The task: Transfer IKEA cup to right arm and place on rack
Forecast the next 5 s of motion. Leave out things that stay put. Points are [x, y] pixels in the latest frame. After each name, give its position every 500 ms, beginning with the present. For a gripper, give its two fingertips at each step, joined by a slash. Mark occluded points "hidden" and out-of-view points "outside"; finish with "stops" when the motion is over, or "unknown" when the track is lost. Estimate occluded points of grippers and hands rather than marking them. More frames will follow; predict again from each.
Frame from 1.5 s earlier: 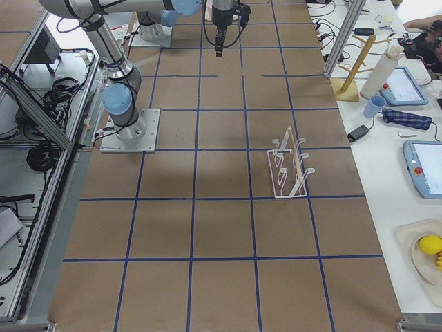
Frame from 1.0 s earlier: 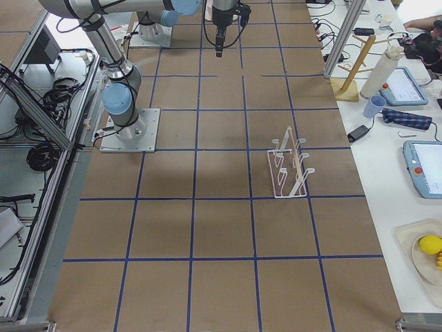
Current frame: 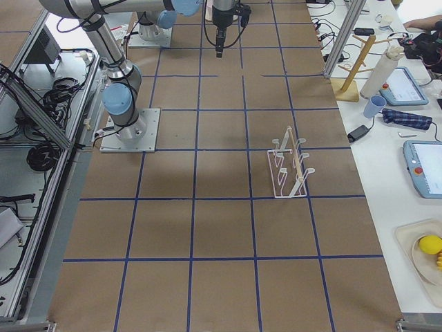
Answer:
robot's right gripper: [222, 43]/[219, 57] [231, 26]/[226, 46] outside/[234, 14] outside/[239, 2] outside/[243, 2] outside/[244, 3] outside outside outside outside outside

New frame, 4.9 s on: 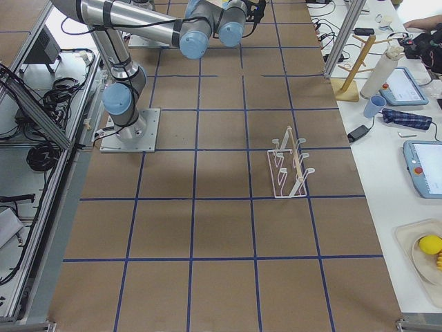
translucent white cup: hidden hidden hidden [258, 24] [252, 62] [251, 88] [253, 108] [257, 118] [263, 126] [268, 132] [271, 136]
robot's right gripper: outside outside outside/[257, 7] [257, 17]/[253, 34] [253, 50]/[250, 65] [252, 80]/[253, 93] [253, 94]/[256, 106] [257, 106]/[261, 119] [262, 116]/[266, 129] [269, 121]/[274, 134] [273, 126]/[277, 139]

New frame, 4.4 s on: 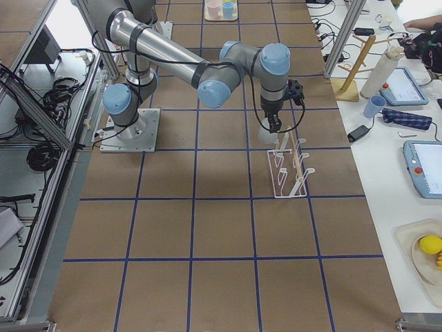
translucent white cup: [268, 131] [270, 135] [273, 139] [275, 143] [274, 145] stops
robot's right gripper: [268, 119]/[273, 132] [272, 125]/[277, 138] [275, 129]/[279, 142] [275, 133]/[280, 145] [278, 134]/[282, 146] [280, 133]/[284, 148] [277, 126]/[282, 145] [256, 95]/[258, 114] [240, 61]/[240, 79] [226, 41]/[225, 56] [224, 39]/[223, 53]

